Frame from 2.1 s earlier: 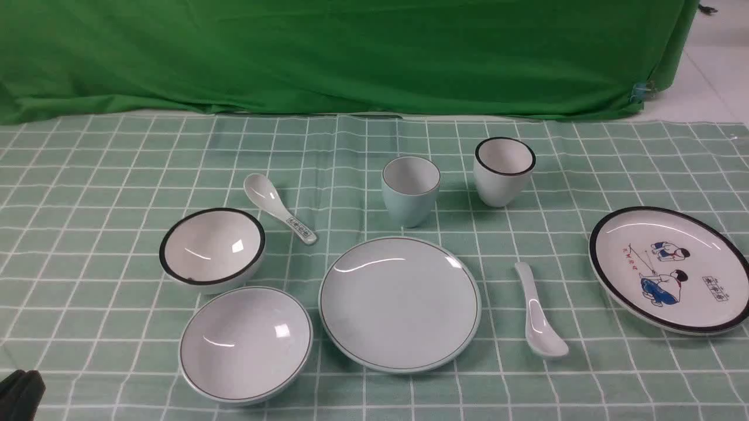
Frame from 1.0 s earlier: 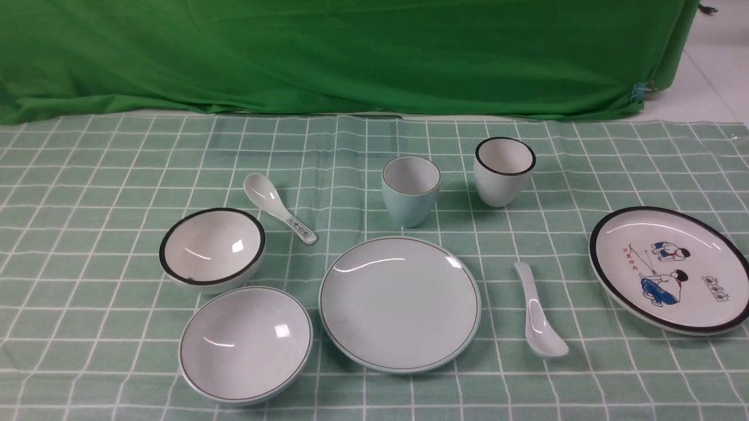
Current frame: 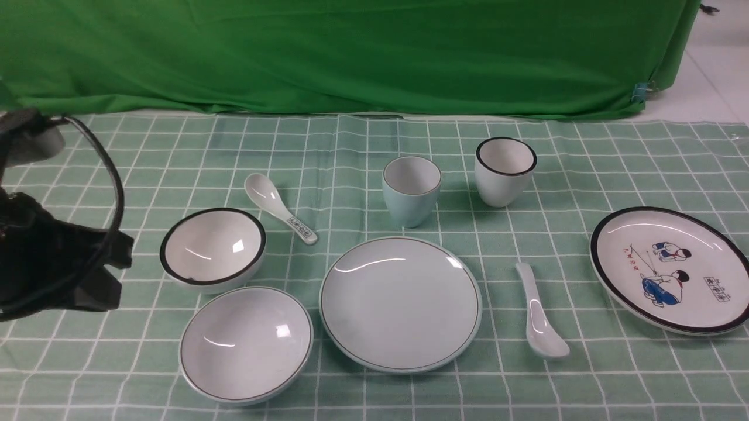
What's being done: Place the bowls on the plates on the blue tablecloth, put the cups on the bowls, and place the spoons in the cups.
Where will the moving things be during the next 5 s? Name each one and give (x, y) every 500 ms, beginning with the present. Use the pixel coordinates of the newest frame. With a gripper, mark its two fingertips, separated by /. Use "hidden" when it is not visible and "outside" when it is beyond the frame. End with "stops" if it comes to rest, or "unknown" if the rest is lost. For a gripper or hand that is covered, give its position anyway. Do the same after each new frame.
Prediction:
pale blue bowl: (246, 345) (246, 345) (246, 346) (270, 340) (378, 290) (403, 301) stops
pale blue cup: (411, 191) (411, 191) (411, 191) (411, 191) (411, 191) (411, 191) (411, 191) (411, 191) (410, 178) (403, 149) (388, 241)
robot's left gripper: (110, 294)/(110, 294) (182, 322)/(182, 322) (174, 333)/(216, 339) (185, 352)/(189, 352) (336, 284)/(338, 285) (352, 295)/(354, 296) (347, 261)/(375, 264) (381, 162)/(411, 162) (378, 185)/(404, 185) (382, 96)/(385, 97) (359, 228)/(362, 229)
robot's right gripper: outside outside (679, 372)/(686, 368) (677, 371)/(686, 366) (672, 361)/(682, 355) (675, 357)/(687, 349) (673, 355)/(687, 346) (673, 355)/(687, 346) (675, 353)/(689, 344) (671, 341)/(686, 332) (671, 330)/(686, 321)

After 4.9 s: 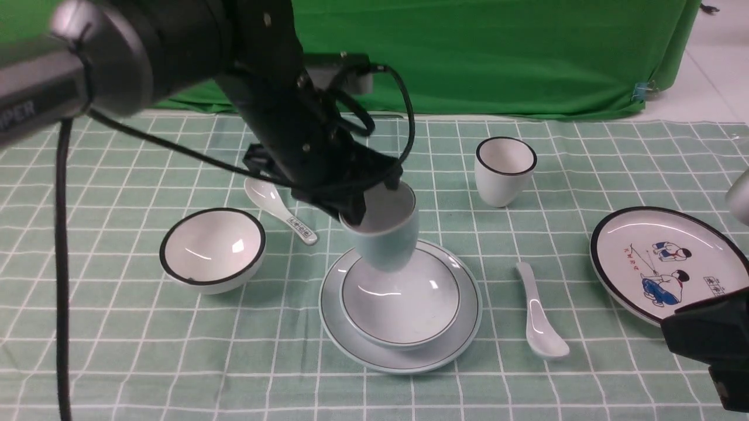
pale blue cup: (382, 226) (399, 274) (398, 280) stops
plain white ceramic spoon: (540, 317) (540, 317) (540, 317) (540, 317) (540, 317) (535, 290) (413, 188) (400, 228) (394, 251) stops
robot's left gripper: (353, 213)/(357, 214) (369, 267)/(372, 268) (360, 261)/(384, 267) (286, 178)/(288, 179) (159, 341)/(160, 341) (147, 348)/(148, 348) (146, 342)/(147, 342) (146, 337)/(147, 337) (145, 336)/(146, 336) (151, 305)/(152, 305) (176, 280)/(177, 280)
robot's right gripper: (671, 331)/(686, 321) (669, 325)/(683, 316) (669, 296)/(680, 291) (609, 267)/(625, 264) (515, 279)/(548, 273) (498, 263)/(512, 259) (400, 133)/(416, 127) (379, 191)/(394, 185) (371, 220)/(398, 206) (619, 197)/(623, 194) outside

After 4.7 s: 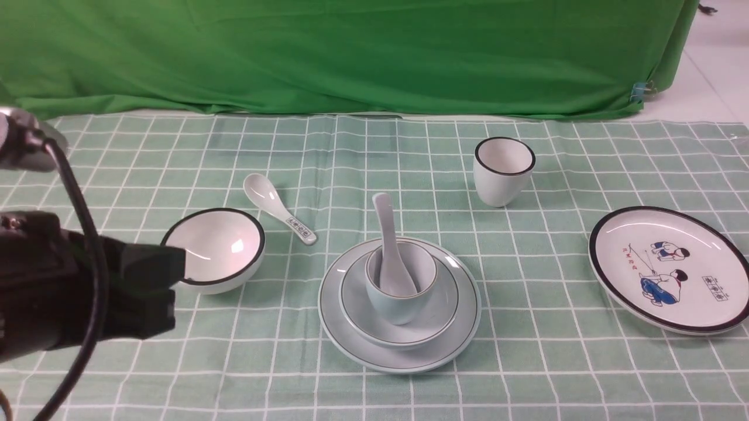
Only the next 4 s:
robot's left gripper: (168, 266)/(169, 266) (147, 330)/(148, 330) (109, 359)/(110, 360) (51, 303)/(53, 303) (38, 380)/(40, 380) (43, 383)/(44, 383) stops

